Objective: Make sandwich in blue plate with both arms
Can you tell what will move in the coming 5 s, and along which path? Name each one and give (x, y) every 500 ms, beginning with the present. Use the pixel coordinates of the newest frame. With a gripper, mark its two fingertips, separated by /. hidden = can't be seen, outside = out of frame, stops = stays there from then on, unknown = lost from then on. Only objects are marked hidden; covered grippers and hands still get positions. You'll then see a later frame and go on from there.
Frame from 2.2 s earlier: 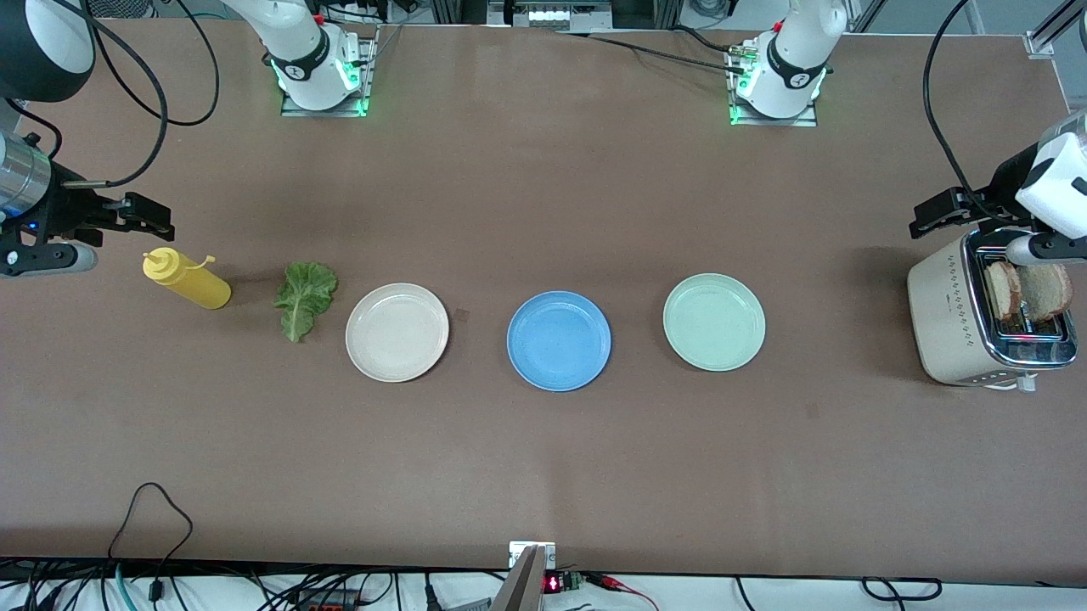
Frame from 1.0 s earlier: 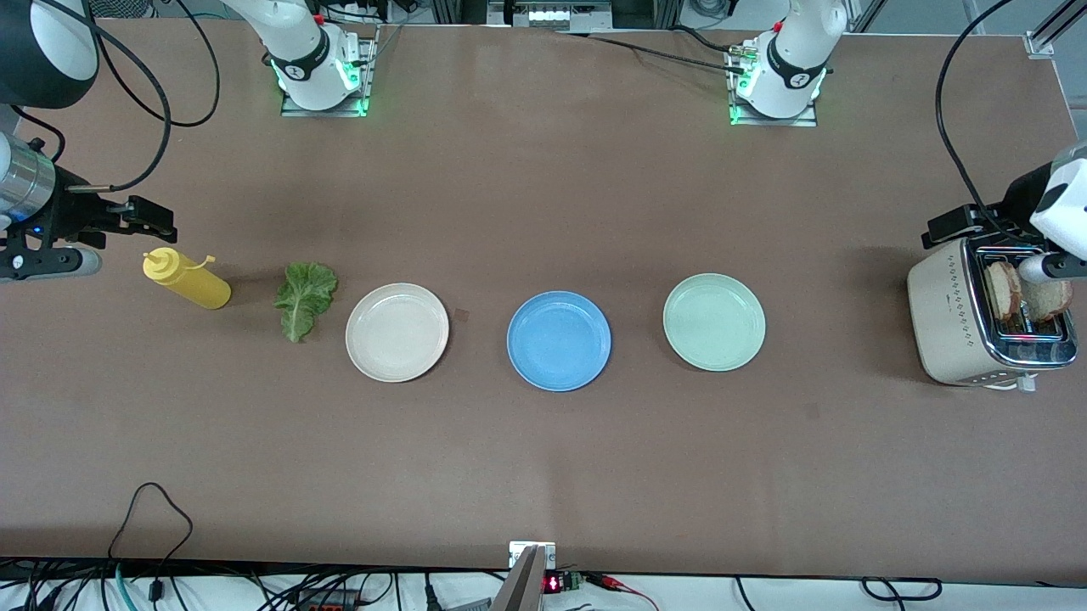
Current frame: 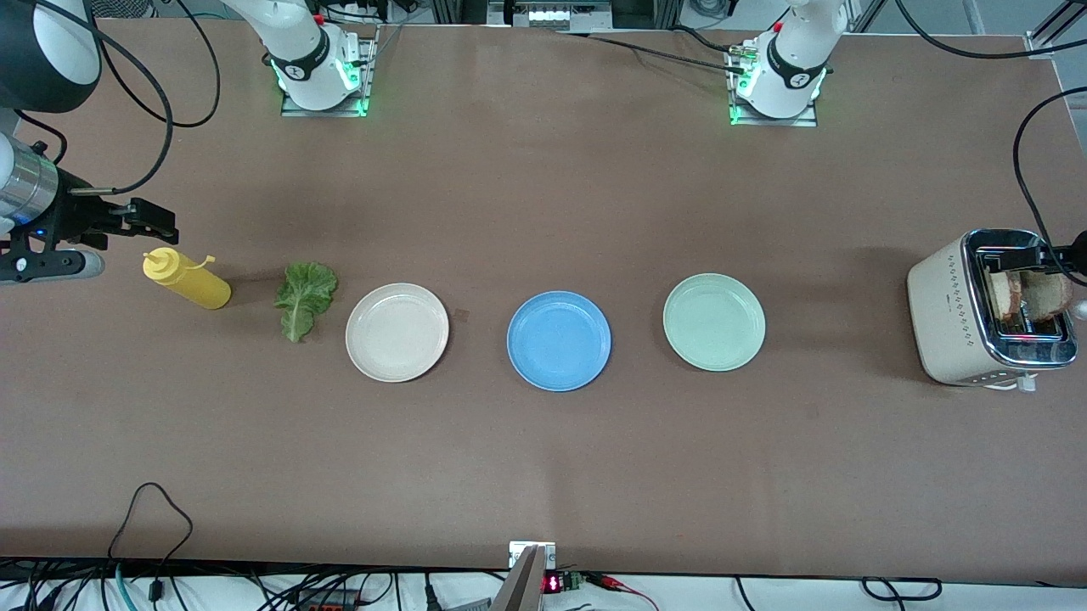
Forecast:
bread slice: (1002, 294) (1002, 294) (1002, 294) (1002, 294) (1002, 293) (1004, 285) (935, 274) (841, 269) (690, 283) (589, 314) (562, 331)
robot's left gripper: (993, 259)/(1045, 259) (984, 262)/(1019, 263) (987, 263)/(1021, 265) (990, 272)/(1014, 273) (992, 274)/(1005, 275) (1016, 264)/(1022, 264) (1023, 246)/(1029, 246) (861, 248)/(866, 248) (685, 256)/(690, 257) (596, 288)/(600, 288) (562, 304)/(566, 305)

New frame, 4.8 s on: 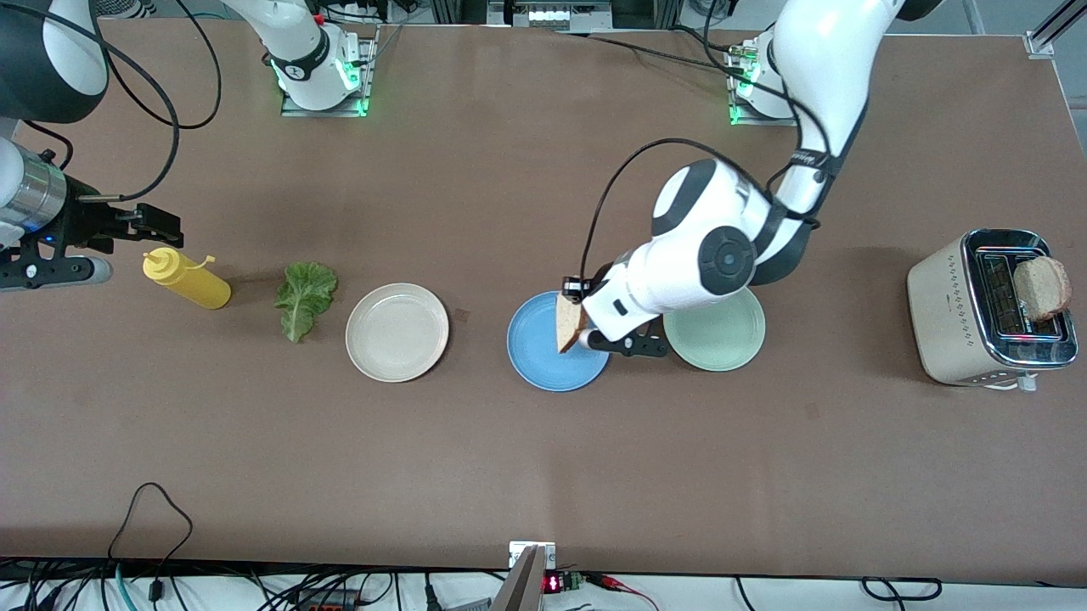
bread slice: (567, 324) (557, 337) (552, 338) (543, 336) (538, 334) (545, 338) (555, 341) stops
green lettuce leaf: (306, 299) (306, 299) (306, 299) (306, 299) (306, 299) (306, 299) (306, 299) (302, 292) (297, 283) (292, 274) (394, 272)
robot's left gripper: (574, 298)/(578, 298) (561, 314)/(565, 314) (556, 313)/(560, 313) (546, 313)/(550, 313) (542, 311)/(547, 312) (538, 311)/(568, 315) (561, 314)/(602, 324) (630, 322)/(676, 331) (742, 332)/(794, 336) (773, 315)/(835, 317) (796, 276)/(864, 277)
robot's right gripper: (113, 247)/(177, 242) (122, 251)/(186, 245) (153, 269)/(212, 263) (209, 312)/(261, 305) (254, 318)/(301, 319) (266, 325)/(312, 326) (277, 327)/(309, 327) (288, 327)/(301, 327) (293, 327)/(295, 327) (277, 313)/(278, 313) (357, 300)/(358, 301)

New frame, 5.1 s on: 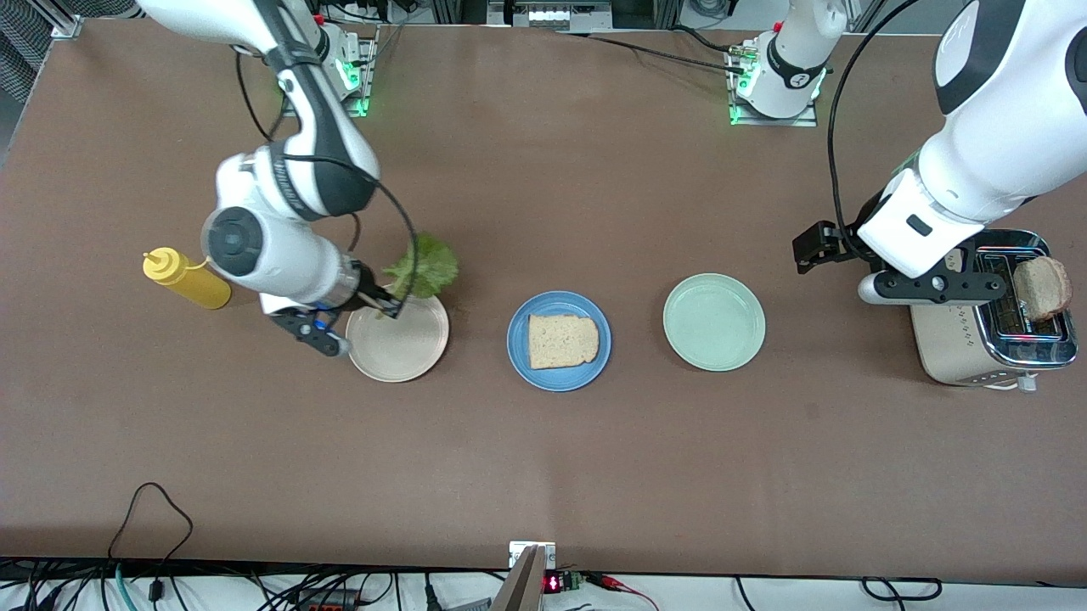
green lettuce leaf: (421, 272) (509, 306) (561, 324) (571, 329) stops
robot's left gripper: (800, 268)/(867, 268) (851, 275)/(917, 270) (872, 260)/(937, 259) (872, 244)/(937, 242) (886, 248)/(951, 245) stops
robot's right gripper: (389, 303)/(391, 304) (472, 330)/(474, 331) (529, 341)/(530, 342) (532, 342)/(536, 351) (507, 327)/(528, 363) (391, 303)/(428, 337) (266, 284)/(313, 303) (146, 246)/(196, 241) (107, 249)/(148, 216) (107, 257)/(133, 211) (134, 264)/(153, 219)

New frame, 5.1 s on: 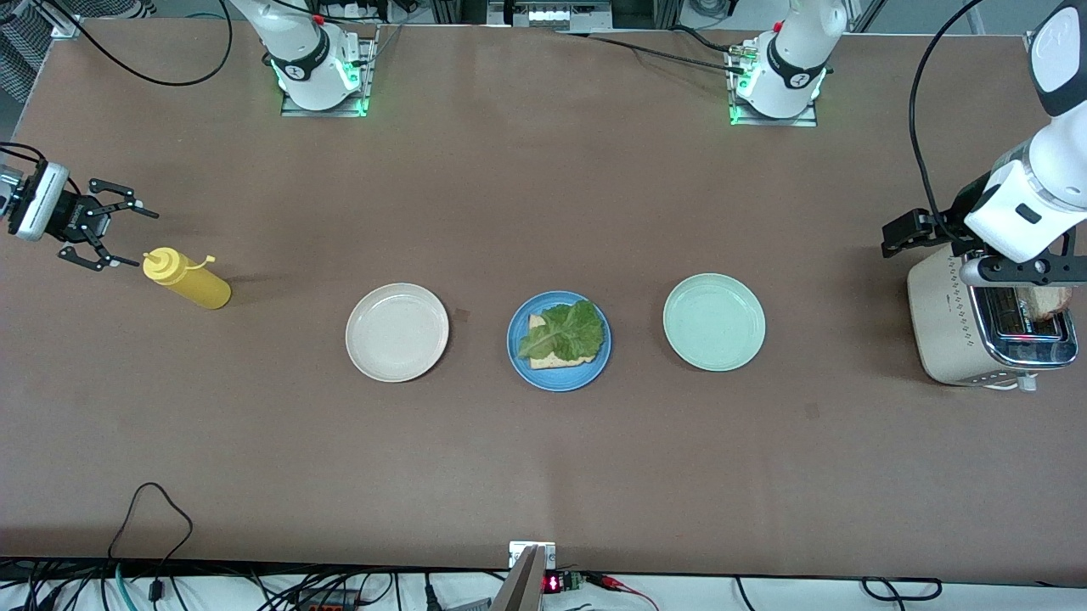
yellow mustard bottle: (190, 280) (190, 280) (190, 280) (190, 280) (190, 280) (193, 289) (202, 297) (223, 302) (251, 307) (337, 300) (409, 289)
robot's right gripper: (140, 263)/(157, 219) (158, 275)/(173, 232) (181, 294)/(195, 253) (185, 301)/(201, 261) (203, 308)/(217, 267) (213, 304)/(222, 277) (211, 324)/(219, 297) (219, 333)/(227, 304) (251, 332)/(260, 302) (317, 326)/(330, 296) (382, 306)/(393, 279)

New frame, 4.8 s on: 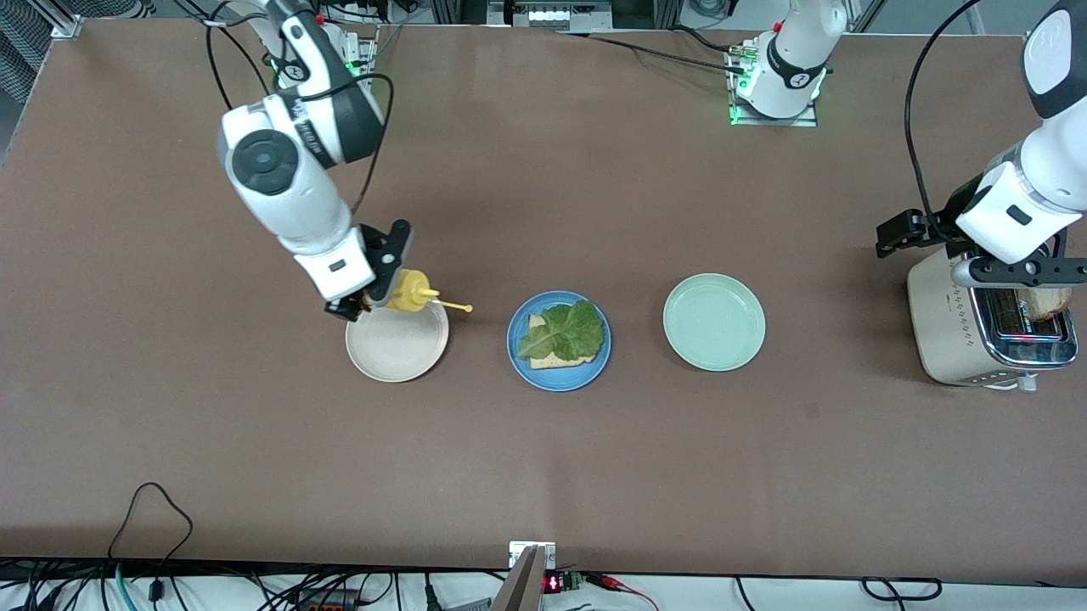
yellow mustard bottle: (399, 290) (428, 290) (449, 310) (441, 315) (378, 316) (266, 302) (184, 276) (157, 259) (178, 270) (179, 278) (189, 283)
robot's left gripper: (880, 249)/(945, 248) (881, 253)/(945, 252) (898, 258)/(961, 255) (945, 276)/(1008, 280) (983, 284)/(1046, 294) (1007, 296)/(1066, 310) (1036, 293)/outside (1057, 279)/outside (1039, 279)/(1080, 291) (1035, 280)/(1057, 286) (1053, 278)/(1060, 280)
robot's right gripper: (365, 311)/(376, 283) (410, 311)/(419, 285) (432, 332)/(439, 306) (428, 334)/(436, 309) (364, 332)/(376, 304) (247, 325)/(257, 292) (197, 301)/(202, 270) (178, 282)/(182, 253) (208, 292)/(213, 266) (202, 299)/(209, 274) (212, 304)/(218, 280)

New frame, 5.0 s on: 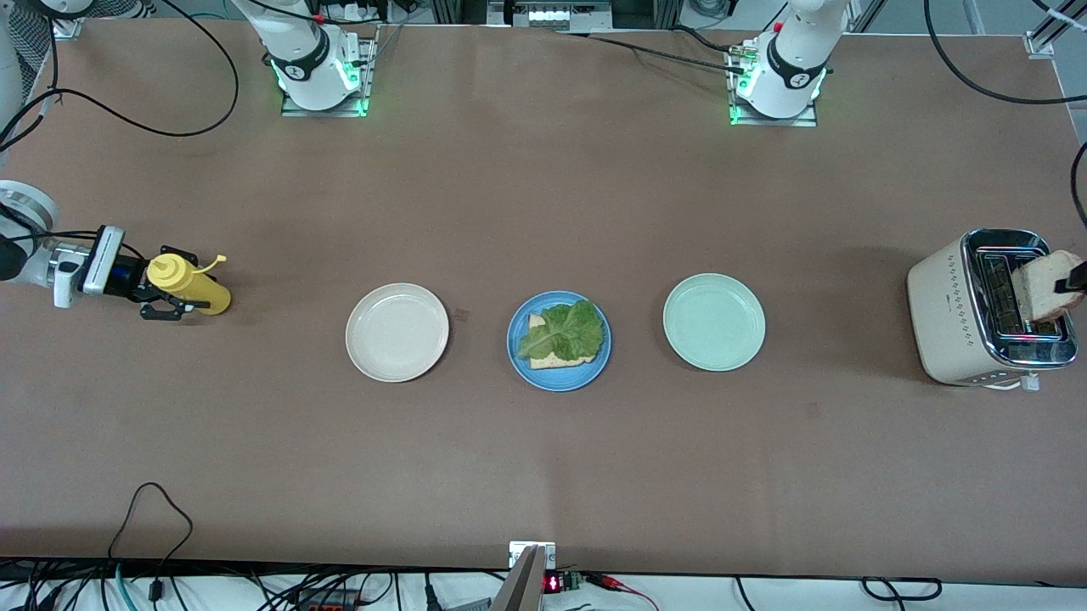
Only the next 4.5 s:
bread slice: (1048, 287) (1055, 252) (895, 262) (728, 277) (597, 303) (547, 324) (532, 320) (534, 324) (542, 330) (548, 332)
robot's left gripper: (1060, 277)/(1068, 279) (1085, 236)/outside (911, 258)/(918, 259) (728, 268)/(735, 268) (603, 299)/(609, 298) (549, 324)/(555, 324) (535, 313)/(541, 313) (543, 321)/(549, 321) (552, 327)/(557, 327) (558, 327)/(567, 327)
robot's right gripper: (212, 304)/(218, 281) (208, 312)/(218, 274) (196, 312)/(208, 271) (167, 299)/(183, 259) (111, 302)/(129, 258) (54, 294)/(72, 241) (98, 285)/(123, 224) (165, 272)/(220, 234) (179, 261)/(240, 253) (152, 266)/(212, 267)

